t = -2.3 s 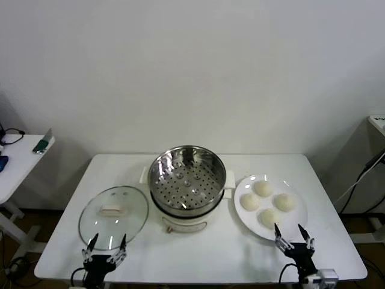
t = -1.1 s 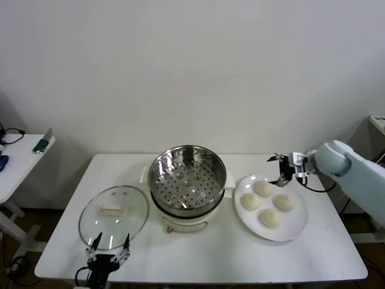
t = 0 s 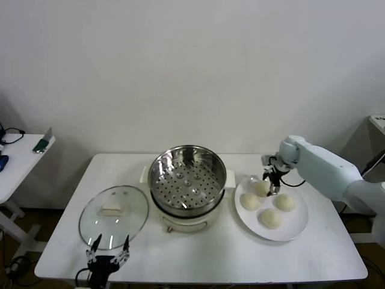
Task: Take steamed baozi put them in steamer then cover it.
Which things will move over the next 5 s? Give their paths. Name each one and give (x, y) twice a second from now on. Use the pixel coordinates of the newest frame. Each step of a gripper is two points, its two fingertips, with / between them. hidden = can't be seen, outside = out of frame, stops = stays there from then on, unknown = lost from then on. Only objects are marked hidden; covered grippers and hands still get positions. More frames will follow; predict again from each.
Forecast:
white baozi: (263, 188) (260, 180) (231, 138) (204, 151) (190, 165) (187, 167) stops
robot's left gripper: (103, 233)/(129, 234) (104, 235)/(131, 236) (107, 232)/(134, 234) stops
robot's right gripper: (266, 183)/(269, 196) (260, 166)/(263, 178) (216, 133)/(228, 143) (189, 154)/(205, 157) (184, 165)/(199, 166) (181, 161)/(202, 164) (221, 139)/(237, 155) (260, 175)/(268, 196) (258, 190)/(263, 210) (254, 194)/(256, 209) (256, 184)/(258, 197)

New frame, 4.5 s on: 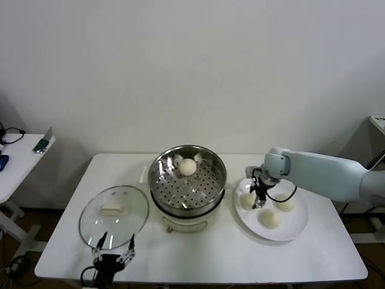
white baozi: (249, 201) (250, 194) (224, 159) (189, 159) (172, 173) (170, 177) stops
white baozi: (271, 218) (271, 218) (271, 218) (271, 218) (271, 218) (271, 218) (271, 218) (271, 218) (270, 217) (270, 217) (267, 206)
robot's right gripper: (254, 194)/(256, 209) (257, 181)/(259, 195) (231, 138)/(233, 154) (183, 155)/(185, 171) (173, 168)/(175, 182) (173, 165)/(175, 186) (213, 153)/(218, 174) (273, 184)/(280, 206) (279, 204)/(284, 227) (275, 208)/(278, 228) (269, 204)/(273, 220)

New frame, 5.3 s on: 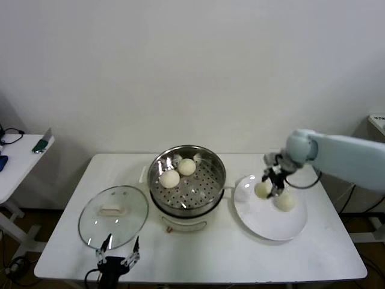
white baozi: (263, 190) (215, 157) (190, 187) (186, 197) stops
white baozi: (285, 202) (285, 202) (285, 202) (285, 202) (285, 202) (285, 202) (285, 202) (285, 202) (284, 201) (268, 170) (224, 158)
robot's right gripper: (261, 174)/(267, 190) (206, 156)/(222, 167) (184, 186)/(203, 190) (179, 196)/(199, 198) (180, 179)/(203, 185) (247, 155)/(266, 171) (285, 176)/(296, 196) (290, 189)/(297, 209) (286, 193)/(291, 209) (271, 162)/(276, 178) (222, 146)/(227, 163)

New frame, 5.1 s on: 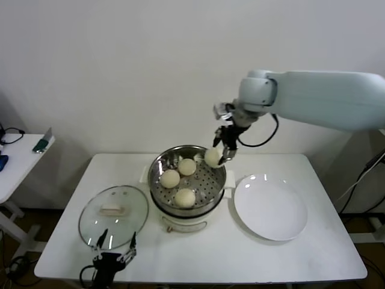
white baozi: (214, 157) (205, 174) (205, 180) stops
glass lid with white handle: (114, 217) (114, 217) (114, 217) (114, 217) (114, 217) (114, 217) (114, 217) (114, 217) (114, 217) (113, 216) (109, 209)
robot's left gripper: (109, 228)/(136, 230) (107, 227)/(134, 229) (107, 227)/(134, 229) (101, 222)/(129, 223) (88, 207)/(117, 208) (75, 202)/(106, 204) (77, 203)/(101, 212) (95, 206)/(107, 218) (101, 198)/(109, 210) (105, 195)/(109, 202) (104, 193)/(105, 194)
robot's right gripper: (215, 151)/(221, 168) (206, 167)/(212, 183) (205, 172)/(211, 188) (204, 149)/(208, 170) (228, 118)/(216, 136) (276, 138)/(257, 148) (304, 190)/(282, 193) (302, 207)/(279, 209) (304, 212)/(280, 213) (303, 212)/(279, 212) (303, 210)/(279, 210)

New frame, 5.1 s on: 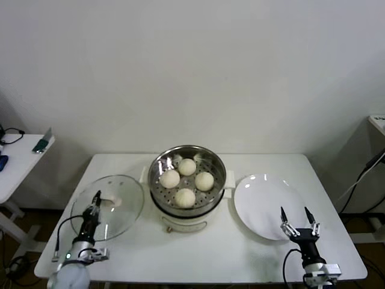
glass lid with white handle: (108, 208) (92, 184) (128, 179) (164, 174) (178, 175) (189, 175) stops
robot's left gripper: (101, 190)/(102, 192) (82, 166)/(83, 167) (104, 152)/(105, 154) (150, 153)/(151, 154) (180, 150)/(180, 152) (181, 153)/(182, 155) (182, 156)/(182, 158) (181, 156)/(181, 158) (184, 151)/(187, 161) (169, 152)/(179, 169) (122, 152)/(145, 165)
robot's right gripper: (303, 209)/(279, 209) (302, 210)/(278, 210) (300, 210)/(276, 211) (301, 211)/(278, 211) (304, 212)/(280, 211) (303, 212)/(279, 211) (305, 212)/(281, 211) (305, 212)/(281, 211) (300, 212)/(276, 212) (295, 214)/(273, 215) (297, 211)/(273, 211)

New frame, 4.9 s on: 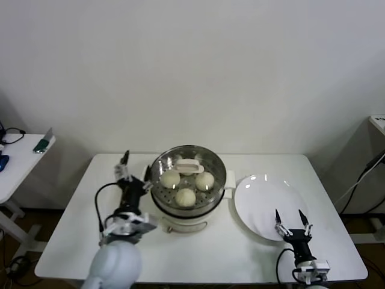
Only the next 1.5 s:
robot's left gripper: (132, 149)/(152, 164) (106, 182)/(133, 188) (107, 208)/(132, 210) (107, 214)/(132, 215)

